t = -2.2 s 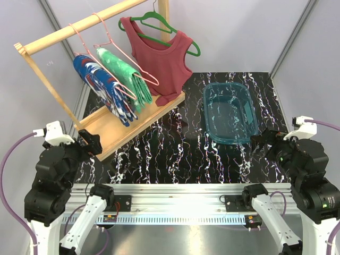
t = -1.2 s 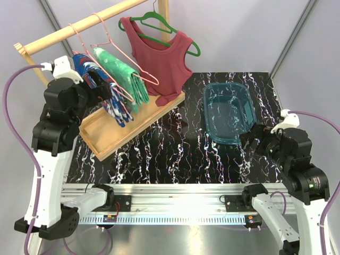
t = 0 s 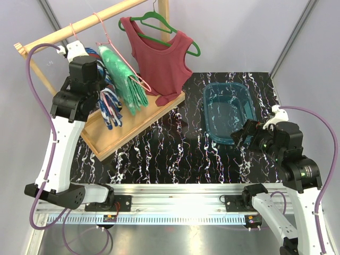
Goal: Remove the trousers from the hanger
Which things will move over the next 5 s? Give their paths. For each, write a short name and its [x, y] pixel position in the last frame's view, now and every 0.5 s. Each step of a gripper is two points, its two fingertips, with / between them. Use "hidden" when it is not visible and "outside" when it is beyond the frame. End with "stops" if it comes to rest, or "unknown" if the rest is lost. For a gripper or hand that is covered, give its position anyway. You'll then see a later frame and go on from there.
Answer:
blue patterned trousers: [104, 89] [102, 98] [106, 96] [102, 91] [116, 111] [133, 137] [149, 139] [170, 116] [186, 114] [175, 107] [179, 104]
green tie-dye trousers: [124, 80] [121, 86] [125, 83] [125, 82] [122, 83] [119, 84] [117, 85] [117, 82] [114, 82] [115, 84] [117, 80]
pink wire hanger: [96, 74] [93, 73] [91, 67] [88, 66] [101, 90] [116, 119] [134, 123] [160, 100] [179, 97] [176, 88] [177, 81]
pink wire hanger: [122, 61] [115, 64] [119, 62] [113, 64] [115, 61] [119, 57] [122, 55] [122, 55] [121, 55] [121, 59] [119, 60]
robot's left gripper: [96, 78]/[97, 78] [95, 78]/[95, 78] [95, 70]/[95, 70] [92, 66]/[92, 66] [83, 97]/[83, 97] [108, 144]/[108, 144] [132, 126]/[132, 126] [164, 103]/[164, 103] [186, 100]/[186, 100] [186, 87]/[186, 87] [185, 84]/[185, 84]
robot's right gripper: [232, 134]/[250, 137] [232, 134]/[250, 138] [231, 133]/[249, 136] [223, 122]/[240, 124] [217, 111]/[233, 110] [212, 116]/[227, 112] [214, 122]/[230, 115] [200, 124]/[217, 115] [190, 133]/[208, 121] [182, 121]/[202, 110] [176, 115]/[196, 104]

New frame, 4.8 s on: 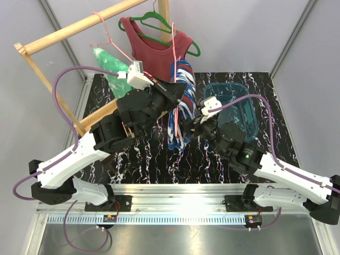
blue patterned trousers: [182, 104] [174, 103] [180, 100] [178, 100] [182, 99] [191, 101] [189, 101] [198, 87] [216, 88] [232, 88] [278, 99]
green tie-dye trousers: [118, 79] [115, 83] [117, 82] [119, 79] [120, 84] [121, 77] [120, 82] [121, 80] [123, 82] [122, 84] [123, 80]
pink wire hanger: [176, 82] [179, 80] [178, 79] [179, 77] [182, 76] [187, 80] [177, 91] [176, 93] [179, 110] [177, 116] [178, 120]
pink wire hanger: [121, 58] [117, 63] [116, 63] [115, 62] [114, 65] stops
robot's left gripper: [185, 83]/[185, 83] [188, 81]/[188, 81] [188, 78]/[188, 78] [189, 78]/[189, 78] [194, 77]/[194, 77] [197, 83]/[197, 83] [175, 97]/[175, 97] [177, 105]/[177, 105] [176, 121]/[176, 121] [168, 127]/[168, 127] [168, 132]/[168, 132]
robot's right gripper: [177, 117]/[196, 106] [184, 112]/[205, 101] [181, 112]/[201, 101] [186, 107]/[206, 96] [184, 99]/[200, 89] [188, 96]/[190, 94] [197, 85]/[197, 85] [227, 56]/[227, 56] [246, 48]/[246, 48] [266, 51]/[266, 51] [283, 68]/[283, 68]

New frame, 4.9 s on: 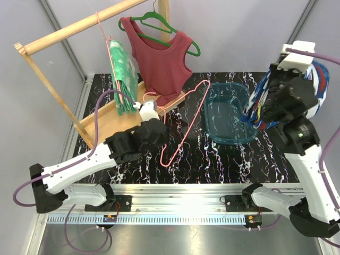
blue patterned trousers: [287, 97] [242, 110] [255, 116] [240, 115] [233, 114] [232, 115] stops
green tie-dye trousers: [123, 78] [122, 87] [123, 79] [123, 82] [122, 84] [123, 85] [123, 85] [123, 79] [124, 85] stops
pink wire hanger: [180, 118] [173, 127] [168, 134] [165, 133] [164, 134] [165, 139] [163, 138] [125, 103] [95, 84] [81, 87] [68, 90]
robot's left gripper: [169, 130]/[169, 130] [160, 139]/[160, 139] [157, 143]/[157, 143] [153, 143]/[153, 143] [152, 143]/[152, 143] [151, 145]/[151, 145] [153, 149]/[153, 149] [110, 116]/[110, 116] [77, 104]/[77, 104] [78, 112]/[78, 112] [69, 114]/[69, 114]
robot's right gripper: [287, 62]/[287, 62] [267, 87]/[267, 87] [263, 92]/[263, 92] [240, 90]/[240, 90] [222, 94]/[222, 94] [208, 97]/[223, 96] [226, 105]/[242, 108] [225, 108]/[241, 112] [231, 93]/[248, 98] [229, 95]/[246, 100] [228, 93]/[245, 98]

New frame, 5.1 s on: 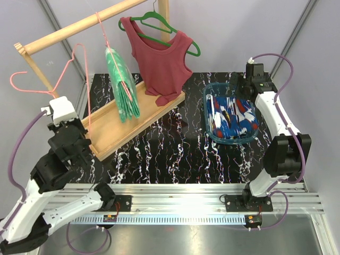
green tie-dye trousers: [123, 85] [121, 83] [123, 81] [120, 87] [121, 83] [122, 86] [121, 84] [125, 82] [122, 81] [129, 82] [135, 84]
pink wire hanger: [66, 90] [81, 85] [70, 75] [74, 77] [72, 77] [77, 71] [73, 78] stops
pink wire hanger: [115, 64] [118, 63] [120, 61] [119, 63] [120, 61] [121, 61] [120, 60] [123, 59] [116, 61] [119, 61] [122, 57]
robot's left gripper: [67, 115]/[67, 115] [80, 100]/[80, 100] [70, 87]/[70, 87] [77, 87]/[77, 87] [75, 93]/[96, 88] [91, 91]/[114, 85] [112, 72]/[130, 62] [120, 61]/[130, 57] [119, 64]/[120, 64] [121, 62]/[121, 62] [123, 50]/[123, 50]
robot's right gripper: [227, 94]/[244, 98] [225, 94]/[242, 98] [220, 94]/[237, 98] [217, 94]/[235, 97] [215, 94]/[233, 97] [216, 97]/[233, 100] [217, 106]/[234, 110] [219, 107]/[235, 111] stops

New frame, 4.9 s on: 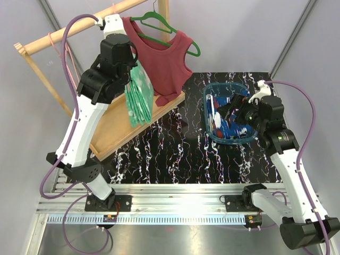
green tie-dye trousers: [136, 88] [130, 75] [130, 74] [142, 86] [151, 97] [152, 98] [148, 100] [147, 100] [144, 101] [143, 101] [151, 99]
pink wire hanger: [123, 59] [118, 50] [117, 52] [129, 67] [140, 81] [141, 78] [141, 79] [139, 79] [137, 79] [134, 79] [138, 79]
robot's left gripper: [123, 53]/[123, 53] [121, 44]/[121, 44] [115, 52]/[115, 52] [136, 80]/[136, 80] [143, 80]/[143, 80] [144, 78]/[144, 78] [144, 79]/[144, 79] [143, 78]/[143, 78] [141, 78]/[141, 78] [137, 79]/[137, 79] [141, 77]/[141, 77]
robot's right gripper: [218, 109]/[234, 112] [218, 107]/[234, 110] [206, 101]/[222, 97] [169, 122]/[185, 109] [156, 115]/[173, 104] [153, 113]/[171, 101] [149, 106]/[168, 94] [146, 102]/[165, 91] [139, 107]/[158, 95] [139, 106]/[157, 95] [141, 104]/[152, 91]

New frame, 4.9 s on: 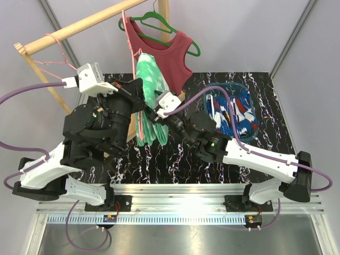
green tie-dye trousers: [152, 99] [148, 99] [147, 101] [153, 101] [161, 102] [191, 81] [242, 83] [252, 112] [247, 110] [263, 110] [263, 110]
pink wire hanger: [137, 79] [143, 80] [142, 80] [142, 82] [147, 89] [157, 101] [161, 109] [160, 111] [160, 113] [161, 114] [161, 116]
robot's left gripper: [139, 79]/[139, 79] [148, 81]/[148, 81] [146, 82]/[146, 82] [146, 81]/[146, 81] [146, 92]/[146, 92] [152, 104]/[152, 104] [155, 115]/[155, 115] [151, 116]/[151, 116] [152, 118]/[152, 118] [152, 119]/[152, 119] [155, 121]/[155, 121]
robot's right gripper: [143, 103]/[155, 91] [137, 105]/[153, 85] [138, 106]/[152, 85] [147, 96]/[147, 96] [163, 83]/[163, 82] [199, 47]/[199, 47] [261, 38]/[262, 38] [267, 91]/[267, 91] [259, 87]/[259, 87] [280, 80]/[280, 80] [264, 85]/[264, 85]

